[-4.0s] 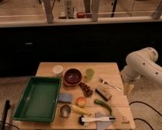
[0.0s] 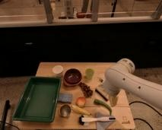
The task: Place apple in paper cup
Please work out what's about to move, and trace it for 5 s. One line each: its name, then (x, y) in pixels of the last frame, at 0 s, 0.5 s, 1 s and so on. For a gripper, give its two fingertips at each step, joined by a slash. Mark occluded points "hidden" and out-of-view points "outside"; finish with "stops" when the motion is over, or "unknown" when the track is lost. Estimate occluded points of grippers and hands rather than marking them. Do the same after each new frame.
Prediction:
robot's right gripper: (113, 106)/(101, 87) (108, 106)/(95, 88) (102, 106)/(88, 89) (96, 105)/(82, 90) (91, 106)/(76, 91) (87, 106)/(72, 92) (85, 108)/(70, 94) (85, 109)/(69, 95) (87, 112)/(73, 97) (87, 112)/(73, 98) (87, 112)/(74, 99)

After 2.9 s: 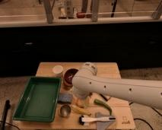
red-yellow apple: (81, 102) (81, 102) (81, 102) (81, 102) (80, 102) (81, 102) (83, 103) (82, 99) (81, 95) (80, 92) (79, 88)
robot's right gripper: (86, 107)/(70, 93) (84, 108)/(68, 95) (87, 111)/(73, 97) (87, 112)/(73, 98) (87, 112)/(74, 99) (87, 110)/(77, 100) (84, 105)/(82, 103) (86, 100)/(85, 99) (87, 95)/(86, 94) (87, 90)/(86, 89) (85, 87)/(85, 86)

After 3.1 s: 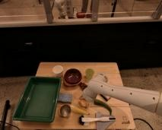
red-yellow apple: (83, 102) (82, 99) (81, 95) (80, 91) (79, 87) (78, 83) (76, 79) (75, 75) (74, 71) (73, 68) (72, 64)
robot's right gripper: (84, 103)/(83, 102) (86, 99)/(86, 98) (87, 94)/(86, 93) (87, 89)/(86, 88) (85, 86)/(84, 85) (83, 82)/(82, 81) (81, 76)/(81, 75) (80, 72)/(79, 72) (78, 69)/(77, 68) (73, 67)/(72, 66) (71, 65)/(70, 65)

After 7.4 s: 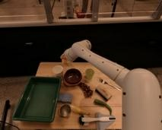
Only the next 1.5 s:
red-yellow apple: (65, 60) (64, 60) (61, 60) (59, 61)
robot's right gripper: (64, 61)/(63, 60) (62, 61)/(62, 60) (60, 61)/(59, 60) (57, 62)/(56, 62)

